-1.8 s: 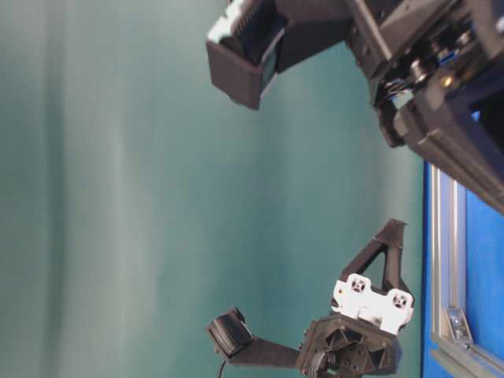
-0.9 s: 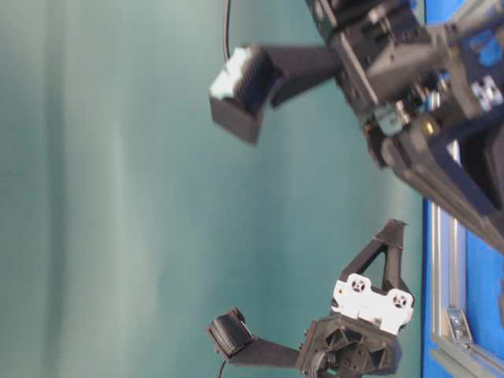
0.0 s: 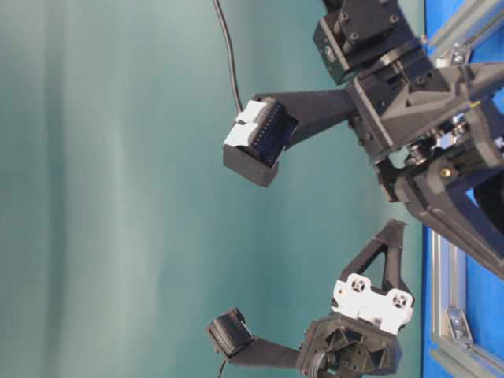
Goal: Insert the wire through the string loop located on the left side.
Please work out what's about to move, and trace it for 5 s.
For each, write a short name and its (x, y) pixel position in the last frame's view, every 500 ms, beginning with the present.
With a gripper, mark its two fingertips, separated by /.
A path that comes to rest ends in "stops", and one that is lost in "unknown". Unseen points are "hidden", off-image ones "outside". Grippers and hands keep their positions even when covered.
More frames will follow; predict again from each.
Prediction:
left gripper: (396, 220)/(401, 221) (396, 220)/(401, 221) (396, 220)/(401, 221) (395, 220)/(400, 221) (395, 220)/(400, 221) (395, 220)/(399, 221) (396, 242)/(401, 243) (397, 303)/(402, 305) outside outside outside

